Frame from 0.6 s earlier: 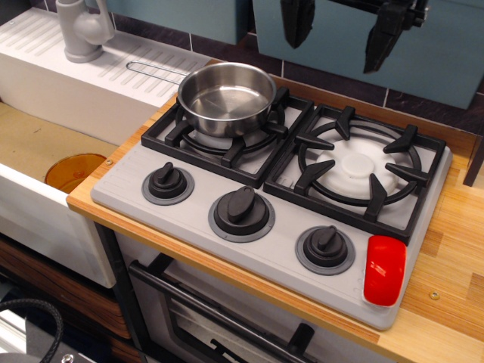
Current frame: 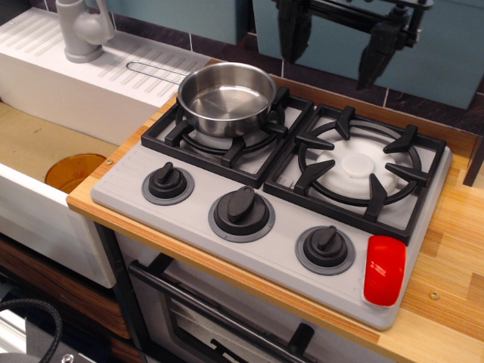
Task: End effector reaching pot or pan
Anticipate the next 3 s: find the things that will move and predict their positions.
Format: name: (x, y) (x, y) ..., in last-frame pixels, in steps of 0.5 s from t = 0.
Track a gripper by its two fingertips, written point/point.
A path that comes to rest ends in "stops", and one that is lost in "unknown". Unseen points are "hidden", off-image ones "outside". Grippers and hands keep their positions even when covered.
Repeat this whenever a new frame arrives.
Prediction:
black robot gripper: (290, 63)/(362, 88) (277, 46)/(341, 69) (267, 54)/(327, 76) (251, 75)/(307, 96) (252, 91)/(305, 112) (251, 109)/(302, 129) (247, 123)/(296, 144)

